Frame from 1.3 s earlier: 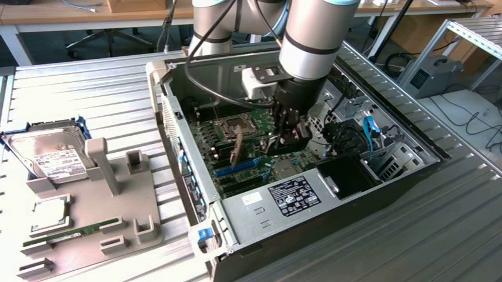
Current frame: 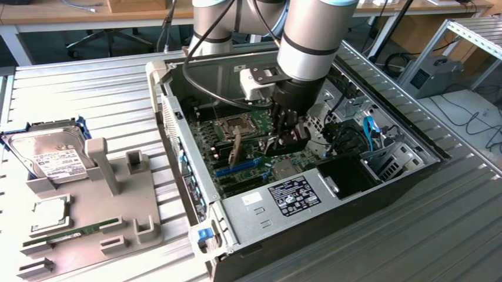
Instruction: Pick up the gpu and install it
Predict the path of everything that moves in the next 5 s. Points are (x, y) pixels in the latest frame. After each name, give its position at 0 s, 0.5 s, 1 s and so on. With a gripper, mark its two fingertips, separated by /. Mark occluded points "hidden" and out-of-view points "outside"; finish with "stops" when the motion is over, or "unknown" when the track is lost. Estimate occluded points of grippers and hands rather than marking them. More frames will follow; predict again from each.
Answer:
graphics card with metal bracket: (270, 147) (270, 148) (269, 148) (269, 149) (269, 149) (268, 151) (271, 157) (275, 166) (277, 170) stops
gripper: (277, 138)/(280, 144) (276, 138)/(280, 145) (276, 139)/(279, 145) (276, 139)/(279, 146) (276, 140)/(279, 146) (275, 140)/(279, 146) (276, 145)/(279, 152) (281, 155)/(285, 162) (284, 159)/(287, 166) stops

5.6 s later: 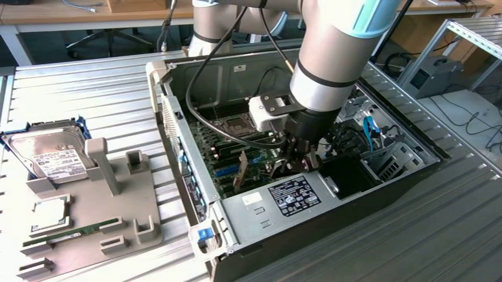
graphics card with metal bracket: (278, 172) (278, 172) (278, 172) (278, 172) (275, 168) (271, 164) (265, 157) (261, 155) (257, 154) (254, 153) (251, 152)
gripper: (285, 162)/(289, 169) (285, 162)/(289, 169) (285, 162)/(289, 169) (285, 162)/(289, 169) (284, 160)/(287, 167) (281, 155)/(284, 162) (273, 147)/(276, 154) (268, 145)/(271, 152) (263, 144)/(266, 151) (262, 144)/(266, 150) (257, 142)/(261, 148)

